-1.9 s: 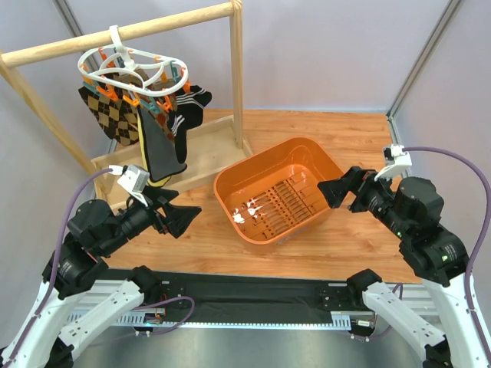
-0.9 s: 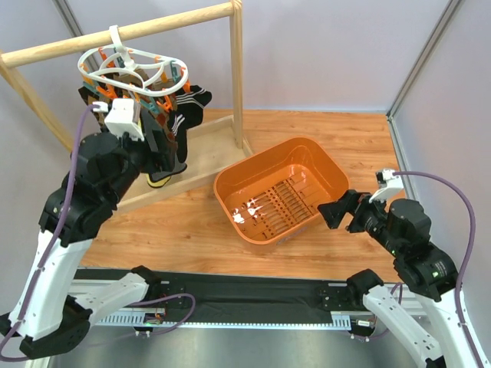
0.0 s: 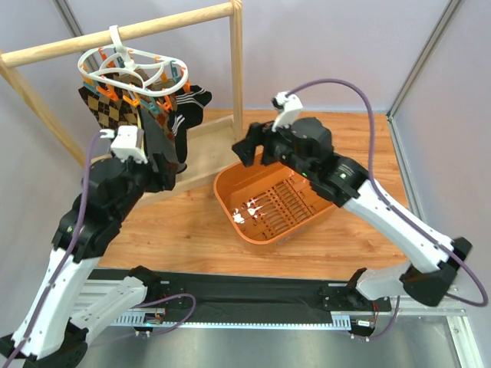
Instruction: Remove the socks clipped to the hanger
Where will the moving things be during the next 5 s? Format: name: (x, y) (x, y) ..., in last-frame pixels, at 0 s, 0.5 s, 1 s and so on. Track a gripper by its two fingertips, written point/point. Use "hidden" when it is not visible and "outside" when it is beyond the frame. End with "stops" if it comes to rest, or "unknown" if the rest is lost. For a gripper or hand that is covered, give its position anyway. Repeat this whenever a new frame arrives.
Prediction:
black sock with white stripes: (179, 136) (179, 136) (179, 136) (182, 139) (183, 142) (184, 144) (185, 145) stops
robot's left gripper: (153, 162)/(177, 163) (175, 165)/(195, 166) (181, 143)/(196, 145) (186, 145)/(186, 145) (185, 150)/(185, 150) (188, 152)/(188, 152) (189, 152)/(189, 152) (191, 152)/(191, 152) stops
robot's right gripper: (234, 146)/(257, 139) (195, 99)/(217, 86) (173, 105)/(190, 92) (160, 103)/(176, 91) (163, 100)/(177, 90) (160, 105)/(172, 97) (158, 108)/(172, 99) (156, 114)/(169, 106) (154, 106)/(164, 100) stops

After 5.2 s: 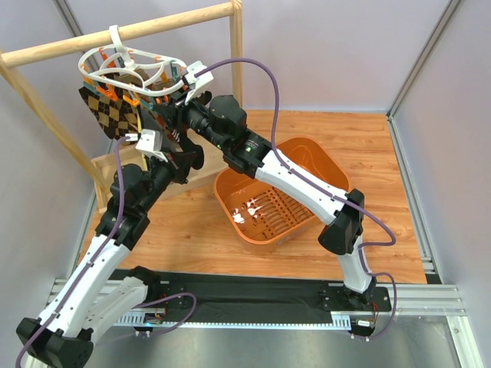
black sock with white stripes: (188, 146) (191, 155) (193, 159) (226, 165) (256, 183) (262, 195) stops
black sock with white stripes: (192, 106) (191, 106) (192, 107) (192, 105) (192, 105) (192, 105) (191, 105) (190, 107) (185, 112) stops
robot's left gripper: (194, 152)/(194, 152) (196, 153)/(196, 153) (195, 153)/(195, 153) (217, 158)/(217, 158) (249, 165)/(266, 173) (175, 148)/(201, 149) (170, 169)/(194, 170) (174, 167)/(196, 169) (177, 154)/(199, 155) (175, 138)/(200, 138) (191, 131)/(191, 131)
robot's right gripper: (156, 105)/(162, 101) (156, 105)/(162, 101) (169, 123)/(187, 112) (244, 174)/(268, 158) (286, 185)/(312, 173) (241, 140)/(269, 126) (202, 118)/(219, 103) (189, 106)/(195, 101) (187, 111)/(187, 111) (183, 112)/(183, 112) (182, 113)/(182, 113)

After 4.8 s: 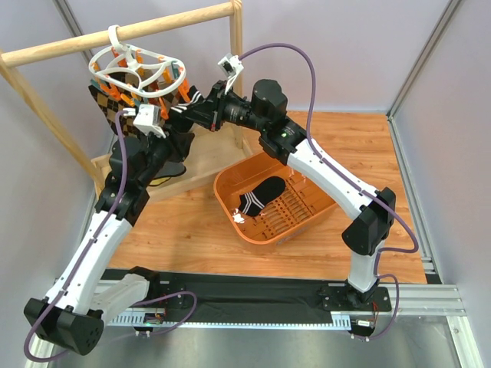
black sock with white stripes: (183, 113) (183, 116) (183, 121) (187, 123) stops
robot's left gripper: (184, 132)/(193, 133) (193, 135)/(193, 135) (194, 141)/(194, 141) (200, 144)/(200, 144) (209, 147)/(209, 147) (209, 144)/(209, 144) stops
robot's right gripper: (182, 113)/(182, 113) (181, 116)/(185, 113) (183, 107)/(198, 96) (190, 94)/(195, 78) (187, 97)/(187, 83) (187, 95)/(185, 82) (175, 101)/(174, 88) (174, 98)/(173, 89) (174, 97)/(173, 88) (174, 94)/(173, 90) (174, 93)/(173, 89)

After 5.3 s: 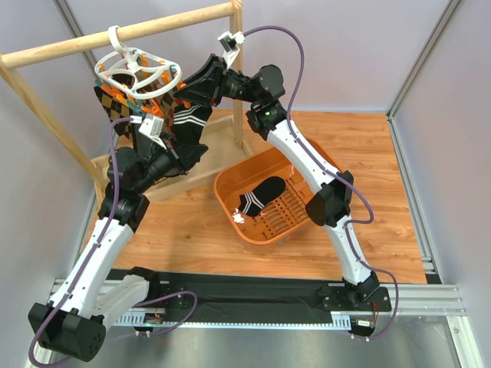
black sock with white stripes: (190, 124) (194, 146) (203, 157) (228, 173) (255, 192) (261, 194) stops
robot's left gripper: (206, 145)/(206, 145) (206, 148)/(206, 148) (211, 157)/(211, 157) (242, 170)/(242, 170) (239, 164)/(259, 173) (187, 174)/(211, 182) (144, 169)/(170, 167) (133, 123)/(146, 122) (167, 93)/(178, 92) (188, 81)/(200, 83) (134, 106)/(146, 105)
robot's right gripper: (174, 92)/(173, 89) (174, 92)/(173, 89) (179, 97)/(179, 86) (237, 106)/(244, 104) (283, 137)/(302, 137) (238, 169)/(262, 165) (233, 198)/(257, 188) (275, 222)/(297, 211) (287, 223)/(307, 211) (285, 216)/(307, 205) (205, 193)/(231, 182)

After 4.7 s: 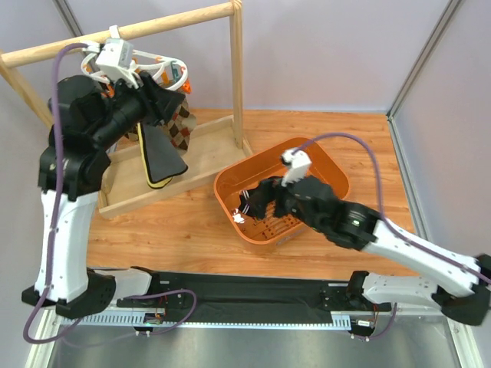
brown argyle sock: (123, 120) (127, 119) (127, 126) (126, 142) (126, 122) (129, 124) (127, 121) (126, 128) stops
robot's left gripper: (170, 91)/(182, 93) (128, 106)/(128, 106) (176, 84)/(176, 84) (177, 96)/(184, 96) (121, 115)/(139, 114) (105, 118)/(120, 113) (135, 105)/(148, 102) (86, 118)/(102, 110) (87, 113)/(102, 106) (82, 100)/(96, 94) (87, 94)/(95, 91)
robot's right gripper: (247, 201)/(272, 192) (196, 198)/(221, 184) (227, 195)/(252, 180) (228, 199)/(253, 183) (219, 206)/(243, 190) (225, 207)/(248, 190) (230, 207)/(253, 190) (233, 208)/(255, 191) (239, 204)/(262, 187) stops

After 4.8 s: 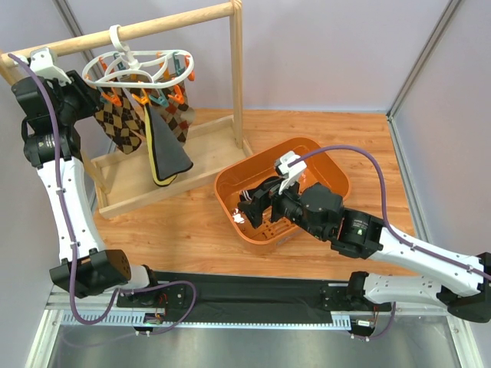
brown argyle sock: (123, 126) (125, 128) (130, 132) (130, 156) (145, 161) (149, 152) (150, 153) (148, 158) (146, 158) (151, 158) (172, 150)
robot's left gripper: (85, 95)/(97, 91) (92, 92)/(93, 92) (95, 98)/(95, 98) (106, 108)/(106, 108) (131, 116)/(134, 116) (142, 128)/(152, 130) (87, 128)/(103, 121) (112, 171)/(122, 161) (126, 187)/(134, 175) (142, 189)/(150, 178) (158, 164)/(165, 158)
robot's right gripper: (239, 204)/(263, 186) (237, 204)/(262, 187) (241, 205)/(266, 187) (252, 208)/(275, 192) (255, 213)/(278, 196) (243, 217)/(265, 201) (209, 195)/(234, 179) (159, 179)/(180, 157) (146, 157)/(162, 135) (148, 153)/(148, 153) (168, 142)/(168, 142)

